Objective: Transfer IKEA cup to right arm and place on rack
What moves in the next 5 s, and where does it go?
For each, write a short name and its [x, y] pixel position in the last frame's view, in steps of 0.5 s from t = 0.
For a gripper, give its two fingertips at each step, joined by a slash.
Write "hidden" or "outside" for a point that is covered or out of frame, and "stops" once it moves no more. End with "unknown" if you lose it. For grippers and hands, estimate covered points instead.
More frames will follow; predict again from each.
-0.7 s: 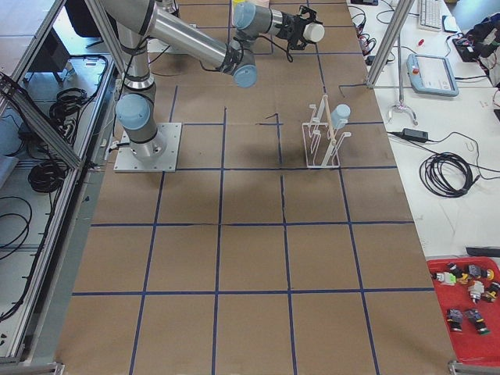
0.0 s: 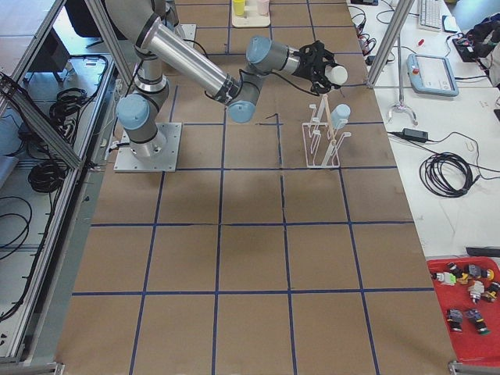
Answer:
white cup: [336, 75] [343, 91] [350, 108] [356, 123] [352, 129] [346, 137] stops
robot's right gripper: [344, 73]/[342, 90] [359, 94]/[362, 108] [366, 106]/[370, 119] [361, 114]/[365, 127] [358, 119]/[362, 131] [356, 117]/[361, 134] [357, 115]/[362, 133] [355, 103]/[360, 122] [344, 84]/[349, 102] [325, 72]/[329, 88] [292, 66]/[291, 82]

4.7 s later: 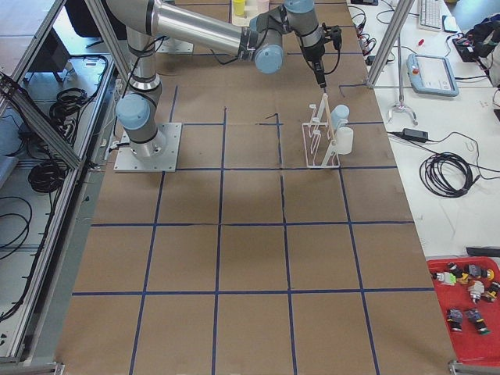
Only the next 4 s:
robot's right gripper: [315, 70]/[317, 86] [283, 62]/[283, 78] [270, 55]/[269, 70] [268, 53]/[267, 68] [262, 51]/[261, 66] stops

